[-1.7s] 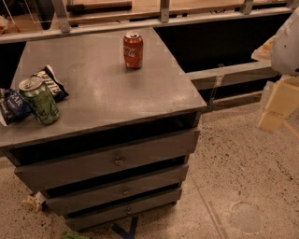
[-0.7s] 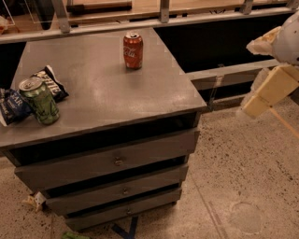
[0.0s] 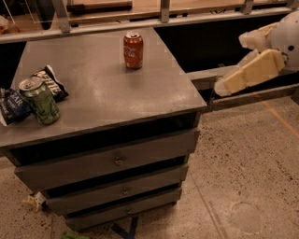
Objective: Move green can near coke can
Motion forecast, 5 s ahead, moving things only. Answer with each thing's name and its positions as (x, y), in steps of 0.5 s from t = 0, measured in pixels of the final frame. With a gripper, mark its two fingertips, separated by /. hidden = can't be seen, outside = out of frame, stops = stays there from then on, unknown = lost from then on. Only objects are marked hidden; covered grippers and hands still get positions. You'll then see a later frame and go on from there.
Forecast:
robot gripper: (218, 89)/(241, 39) (204, 90)/(230, 41) (191, 91)/(219, 43) (163, 121)/(186, 68) (139, 140)/(166, 84) (123, 149)/(158, 91) (120, 146)/(156, 90) (113, 144)/(152, 89) (98, 140)/(140, 88) (83, 135)/(127, 85) (64, 133)/(107, 83)

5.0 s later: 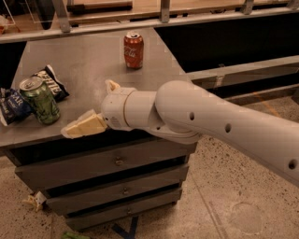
green soda can: (40, 101) (40, 101) (40, 101) (40, 101) (40, 101) (40, 101) (38, 101) (36, 100) (54, 98) (80, 94) (107, 90)
robot gripper: (64, 133)/(107, 83) (52, 134)/(95, 84) (43, 133)/(86, 83) (35, 131)/(77, 81) (29, 130)/(71, 82) (27, 127)/(64, 85) (27, 119)/(54, 89) (29, 113)/(48, 92) (46, 111)/(66, 90) (71, 107)/(92, 88) (96, 100)/(119, 85)

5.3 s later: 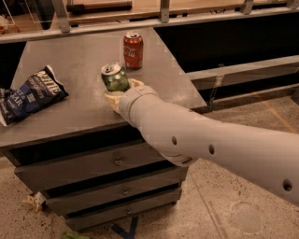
green soda can: (117, 85) (129, 79) (146, 74) (154, 67) (157, 64) (159, 59) (161, 51) (158, 52) (156, 54) (154, 53) (151, 54)
robot gripper: (105, 94)/(129, 81) (116, 86)/(142, 76) (133, 81)/(160, 73) (141, 73)/(167, 65) (144, 70)/(170, 63) (147, 65)/(172, 59) (149, 57)/(173, 52) (147, 59)/(170, 53) (144, 61)/(167, 54) (142, 60)/(165, 53) (140, 60)/(162, 54)

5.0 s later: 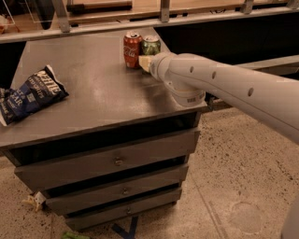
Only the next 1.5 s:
robot gripper: (140, 60)/(162, 54) (141, 61)/(163, 54) (137, 62)/(166, 53) (131, 63)/(167, 51)

